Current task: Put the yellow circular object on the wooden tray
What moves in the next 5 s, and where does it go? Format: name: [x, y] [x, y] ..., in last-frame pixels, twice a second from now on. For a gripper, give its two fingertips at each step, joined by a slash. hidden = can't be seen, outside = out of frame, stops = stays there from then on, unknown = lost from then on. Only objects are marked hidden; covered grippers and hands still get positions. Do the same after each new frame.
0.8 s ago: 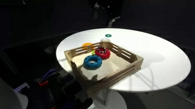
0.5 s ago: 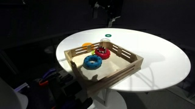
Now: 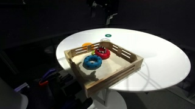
yellow-orange ring: [88, 46] [88, 46] [88, 46] [88, 46] [88, 46] [88, 46] [88, 46] [88, 46] [92, 43] [96, 39] [100, 35]
robot gripper: [93, 18]/[108, 25] [88, 19]/[101, 24] [83, 20]/[94, 24] [80, 29]/[90, 33] [77, 37]/[86, 42] [79, 39]/[88, 43] [80, 42]/[88, 45] [84, 44]/[87, 45] [88, 41]/[90, 42] [92, 37]/[94, 37] [97, 32]/[98, 33]

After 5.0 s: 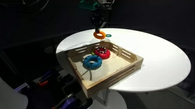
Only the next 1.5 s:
yellow-orange ring: [100, 35] [102, 36] [105, 38] [108, 45]
robot gripper: [97, 32]/[98, 33] [98, 27]/[101, 28] [97, 20]/[105, 22] [94, 10]/[108, 12]

